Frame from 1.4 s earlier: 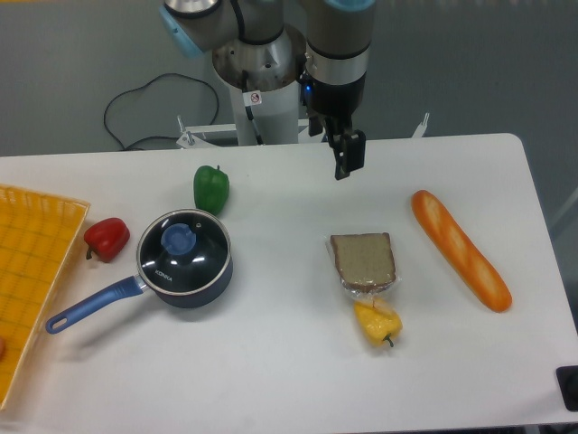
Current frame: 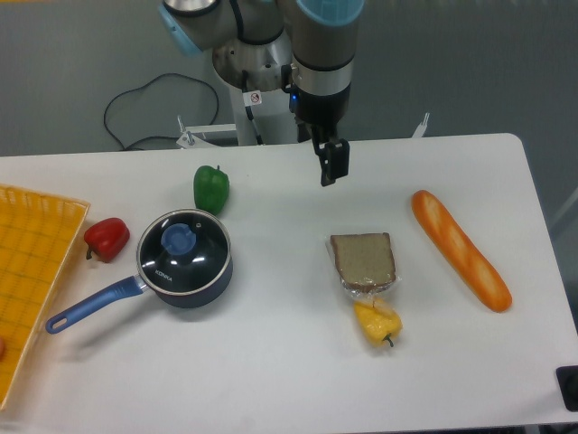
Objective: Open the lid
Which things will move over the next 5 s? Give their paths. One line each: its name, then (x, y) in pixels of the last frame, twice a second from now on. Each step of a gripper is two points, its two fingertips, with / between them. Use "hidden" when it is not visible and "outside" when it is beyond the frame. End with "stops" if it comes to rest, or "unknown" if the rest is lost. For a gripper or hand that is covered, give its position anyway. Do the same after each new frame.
gripper: (327, 182)/(305, 142) (304, 191)/(274, 153) (280, 196)/(251, 157) (256, 208)/(226, 170) (232, 229)/(200, 194) (212, 244)/(182, 210) (206, 250)/(178, 218) (206, 250)/(177, 218) (206, 250)/(177, 218) (205, 250)/(175, 219) (203, 252)/(172, 221)

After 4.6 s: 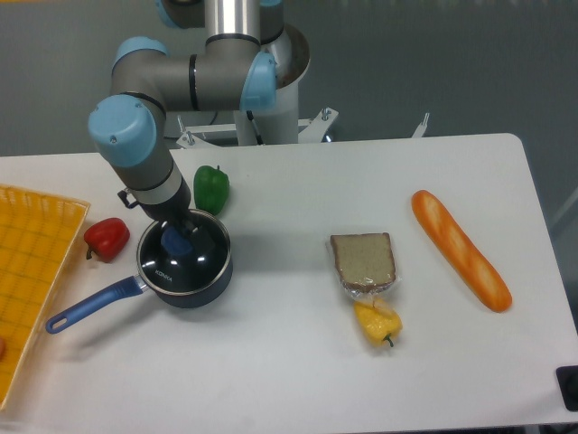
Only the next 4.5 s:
glass pot lid with blue knob: (183, 251) (183, 251) (183, 251) (183, 251) (183, 252) (183, 254) (184, 256) (199, 252) (224, 238) (241, 229)
gripper: (204, 250)/(174, 219) (203, 252)/(172, 222) (200, 255)/(168, 225) (198, 257)/(166, 228) (196, 256)/(169, 231) (193, 254)/(172, 235) (192, 258)/(171, 239) (202, 257)/(182, 237) (235, 241)/(216, 217) (257, 225)/(240, 200)

